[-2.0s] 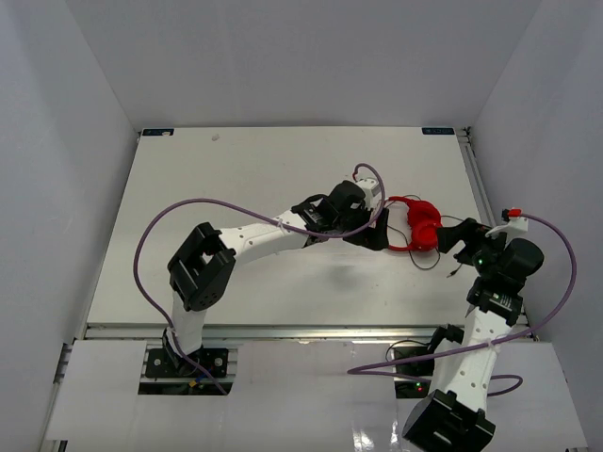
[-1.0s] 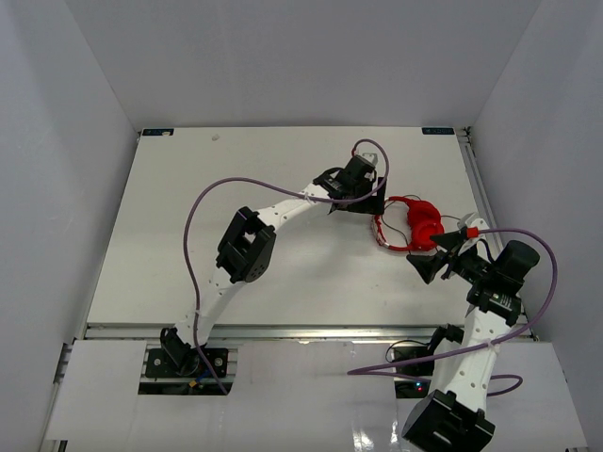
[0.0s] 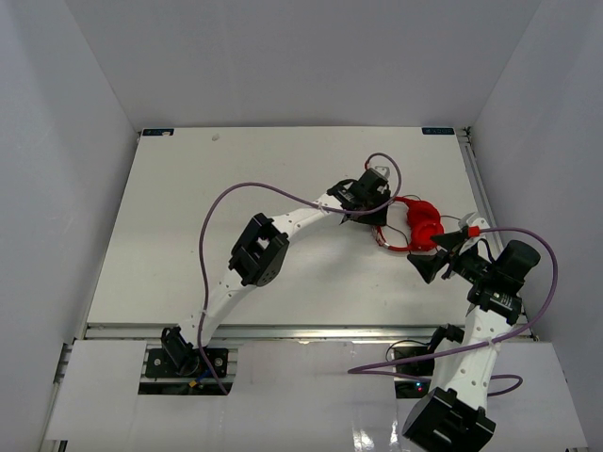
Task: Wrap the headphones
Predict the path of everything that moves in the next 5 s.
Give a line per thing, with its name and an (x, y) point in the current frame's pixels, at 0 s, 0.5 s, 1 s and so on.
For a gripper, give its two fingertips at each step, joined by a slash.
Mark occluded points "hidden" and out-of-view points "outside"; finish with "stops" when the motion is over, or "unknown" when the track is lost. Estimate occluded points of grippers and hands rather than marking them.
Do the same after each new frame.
red headphones with black cable: (409, 224) (401, 233) (365, 230) (332, 234) (332, 228) (337, 193) (327, 175) (323, 169) (326, 168) (341, 155) (358, 177)
robot's left gripper: (371, 221)/(385, 223) (371, 225)/(375, 226) (323, 214)/(327, 215) (289, 221)/(293, 222) (288, 214)/(292, 214) (290, 184)/(294, 184) (277, 171)/(281, 170) (272, 174)/(275, 173) (276, 168)/(280, 167) (294, 159)/(298, 158) (313, 181)/(316, 180)
robot's right gripper: (408, 254)/(430, 236) (408, 255)/(429, 237) (415, 247)/(432, 223) (383, 260)/(389, 229) (360, 237)/(368, 211) (344, 246)/(345, 221) (348, 261)/(347, 237) (349, 258)/(348, 240) (350, 254)/(350, 249) (366, 230)/(366, 229) (402, 233)/(403, 232)

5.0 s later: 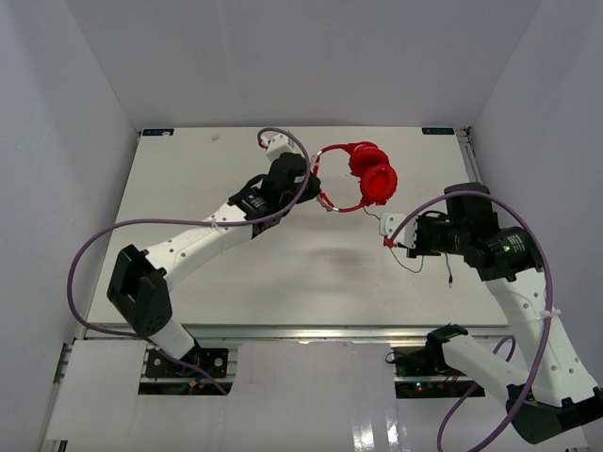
red headphones with black cable: (358, 177) (373, 208) (366, 239) (366, 249) (365, 255) (364, 258) (364, 247) (365, 236) (367, 201) (369, 180) (367, 170)
robot's left gripper: (314, 181)/(318, 180) (336, 206)/(340, 205) (328, 226)/(332, 227) (332, 233)/(335, 234) (332, 234)/(335, 236) (329, 236)/(332, 237) (321, 231)/(324, 233) (325, 205)/(328, 206) (322, 185)/(326, 185) (324, 173)/(327, 172) (320, 165)/(323, 164)
robot's right gripper: (404, 234)/(404, 234) (406, 212)/(406, 211) (396, 212)/(396, 211) (383, 217)/(383, 216) (380, 220)/(380, 217) (371, 223)/(375, 211) (359, 228)/(363, 209) (353, 252)/(354, 237) (352, 257)/(352, 242) (351, 262)/(349, 246) (346, 279)/(341, 262)

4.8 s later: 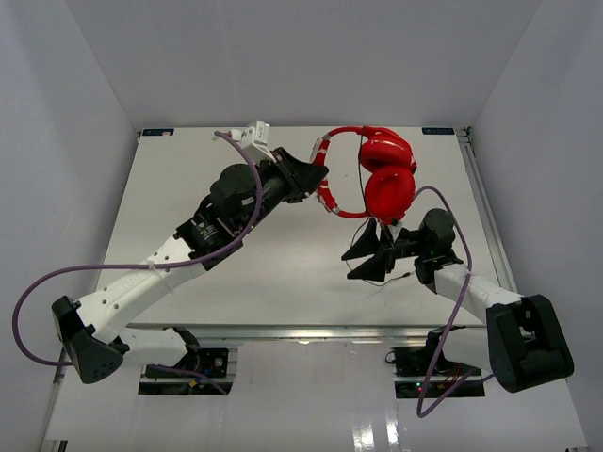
red headphones with black cable: (369, 175) (363, 161) (349, 145) (354, 157) (360, 171) (371, 233) (372, 260) (369, 265) (374, 259) (376, 249) (369, 226)
robot's left gripper: (323, 168)/(326, 167) (315, 161)/(319, 160) (301, 146)/(305, 144) (289, 152)/(293, 150) (316, 174)/(319, 173) (337, 226)/(341, 226) (331, 241)/(334, 242) (331, 243)/(335, 245) (335, 238)/(338, 240) (338, 223)/(341, 225) (321, 201)/(325, 202)
robot's right gripper: (346, 274)/(341, 257) (347, 283)/(343, 271) (347, 276)/(347, 274) (365, 255)/(365, 254) (388, 244)/(388, 243) (402, 216)/(402, 215) (400, 217)/(401, 216) (381, 225)/(382, 223) (370, 236)/(372, 229) (361, 242)/(363, 233) (361, 251)/(363, 242)

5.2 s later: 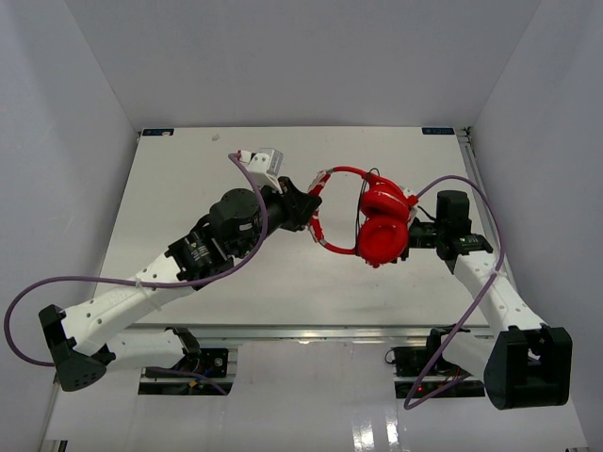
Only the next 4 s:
red headphones with black cable: (366, 217) (357, 201) (368, 189) (371, 197) (382, 230) (392, 241) (390, 247) stops
robot's left gripper: (316, 197)/(320, 197) (306, 188)/(310, 188) (318, 185)/(322, 184) (327, 196)/(331, 195) (346, 224)/(350, 224) (359, 229)/(363, 229) (351, 230)/(375, 232) (323, 211)/(349, 225) (274, 244)/(296, 262)
robot's right gripper: (362, 250)/(363, 242) (364, 250)/(364, 250) (375, 242)/(375, 242) (382, 242)/(383, 242) (386, 261)/(387, 261) (392, 266)/(393, 265) (389, 279)/(400, 252) (402, 269)/(422, 243) (416, 234)/(449, 222)

